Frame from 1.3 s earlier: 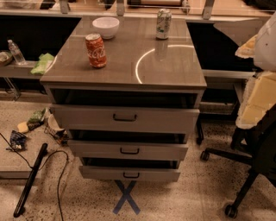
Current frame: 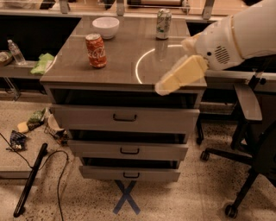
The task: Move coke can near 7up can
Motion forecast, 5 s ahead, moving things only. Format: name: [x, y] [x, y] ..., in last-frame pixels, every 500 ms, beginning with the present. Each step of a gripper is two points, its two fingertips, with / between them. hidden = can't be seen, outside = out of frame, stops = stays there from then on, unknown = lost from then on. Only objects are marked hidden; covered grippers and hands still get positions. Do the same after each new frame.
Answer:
red coke can: [96, 51] [96, 51] [96, 51] [96, 51] [96, 51] [96, 51] [96, 51] [96, 51] [96, 51] [99, 48] [119, 40]
robot gripper: [159, 90]/[183, 43] [150, 83]/[179, 38] [137, 80]/[168, 39] [121, 78]/[152, 42] [104, 71]/[136, 42] [93, 66]/[126, 42] [90, 65]/[120, 41] [84, 63]/[110, 39] [80, 60]/[103, 38] [87, 52]/[102, 39] [108, 40]/[119, 31]

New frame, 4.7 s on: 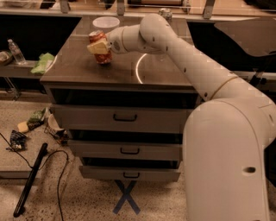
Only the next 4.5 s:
red coke can: [100, 47] [129, 36] [139, 28] [143, 24] [152, 23] [162, 23] [166, 24] [166, 26] [163, 34] [165, 34]
silver-green 7up can: [163, 24] [163, 24] [163, 24] [163, 24] [163, 24] [163, 24] [163, 24] [161, 22] [154, 16] [152, 16]
robot gripper: [89, 49]/[101, 39] [117, 36]/[128, 27] [128, 28]/[139, 21] [132, 23]/[143, 17] [141, 21]/[152, 16] [153, 21]/[164, 16] [159, 21]/[169, 17] [157, 22]/[171, 17] [150, 25]/[172, 19] [151, 25]/[174, 19]

